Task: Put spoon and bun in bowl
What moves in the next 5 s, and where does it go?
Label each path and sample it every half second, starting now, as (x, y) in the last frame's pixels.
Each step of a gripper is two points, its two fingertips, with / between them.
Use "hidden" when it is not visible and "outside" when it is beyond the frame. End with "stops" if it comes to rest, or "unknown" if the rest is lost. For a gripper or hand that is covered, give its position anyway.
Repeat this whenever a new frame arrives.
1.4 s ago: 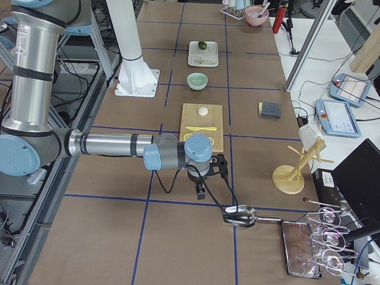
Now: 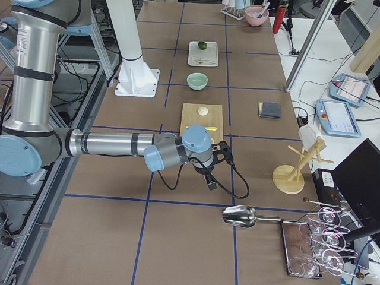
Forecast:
white spoon: (204, 61) (204, 61) (204, 61) (204, 61) (204, 61) (204, 61) (204, 61) (204, 62) (204, 63) (204, 65) (202, 76)
robot's left gripper: outside (229, 6)/(221, 10) (220, 31)/(214, 35) (211, 47)/(209, 52) (207, 56)/(205, 61) (207, 58)/(206, 63) (207, 59)/(206, 63) (207, 61)/(207, 62) (207, 61)/(207, 61) (205, 66)/(206, 66) (203, 75)/(204, 76)

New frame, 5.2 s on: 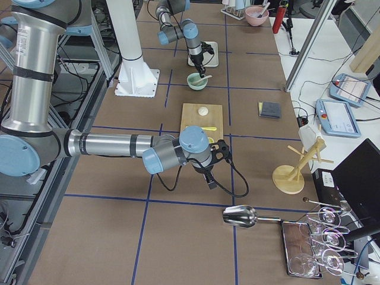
white round bun: (203, 111) (203, 111) (203, 111) (203, 111) (203, 111) (203, 111) (203, 111) (203, 111) (203, 111) (202, 106) (200, 97)
robot's left gripper: (203, 77)/(203, 77) (201, 67)/(202, 73) (215, 43)/(211, 50) (229, 16)/(223, 23) outside/(220, 1) outside outside stops
robot's right gripper: (204, 165)/(212, 184) (205, 162)/(214, 180) (209, 154)/(219, 171) (210, 135)/(220, 151) (218, 108)/(225, 123) (218, 94)/(225, 108) (209, 94)/(214, 106) (201, 100)/(205, 109) (198, 107)/(202, 115) (200, 110)/(201, 113) (202, 96)/(203, 98)

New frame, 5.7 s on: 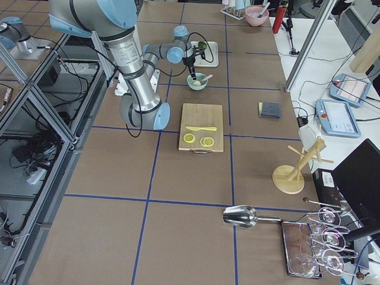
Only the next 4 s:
robot's right gripper: (195, 77)/(195, 79) (195, 71)/(197, 80) (211, 72)/(216, 82) (225, 105)/(235, 117) (221, 148)/(229, 166) (205, 169)/(209, 189) (202, 174)/(205, 194) stops

